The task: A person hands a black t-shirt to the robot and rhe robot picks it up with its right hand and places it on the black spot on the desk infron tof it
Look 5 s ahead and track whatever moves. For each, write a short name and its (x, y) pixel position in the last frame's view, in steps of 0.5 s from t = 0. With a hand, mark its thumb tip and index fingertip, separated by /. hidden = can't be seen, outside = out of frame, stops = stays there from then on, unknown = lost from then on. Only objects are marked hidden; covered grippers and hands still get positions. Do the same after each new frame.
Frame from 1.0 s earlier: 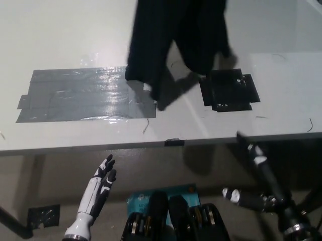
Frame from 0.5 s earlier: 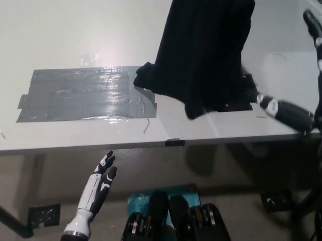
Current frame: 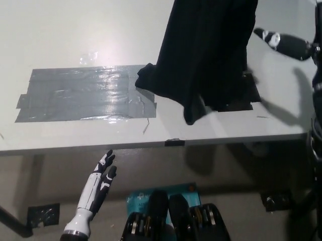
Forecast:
black t-shirt: (206, 50) (223, 50) (221, 52) (234, 48) (249, 51) (242, 71) (213, 90) (216, 89) (218, 87) (215, 88) (215, 88)
left robot hand: (115, 167)/(114, 155) (115, 164)/(114, 153) (116, 164)/(115, 153) (116, 164)/(115, 153) (117, 164)/(116, 153) (117, 164)/(117, 153) (118, 161)/(118, 152) (118, 162)/(120, 154) (119, 160)/(121, 154) (120, 160)/(121, 154) (120, 167)/(120, 159)
right robot hand: (254, 31)/(309, 0) (247, 5)/(282, 0) (244, 0)/(259, 0) (254, 0)/(262, 0) outside outside (200, 63)/(202, 52) (217, 65)/(217, 41) (269, 73)/(271, 43) (285, 116)/(302, 64) (233, 187)/(257, 128)

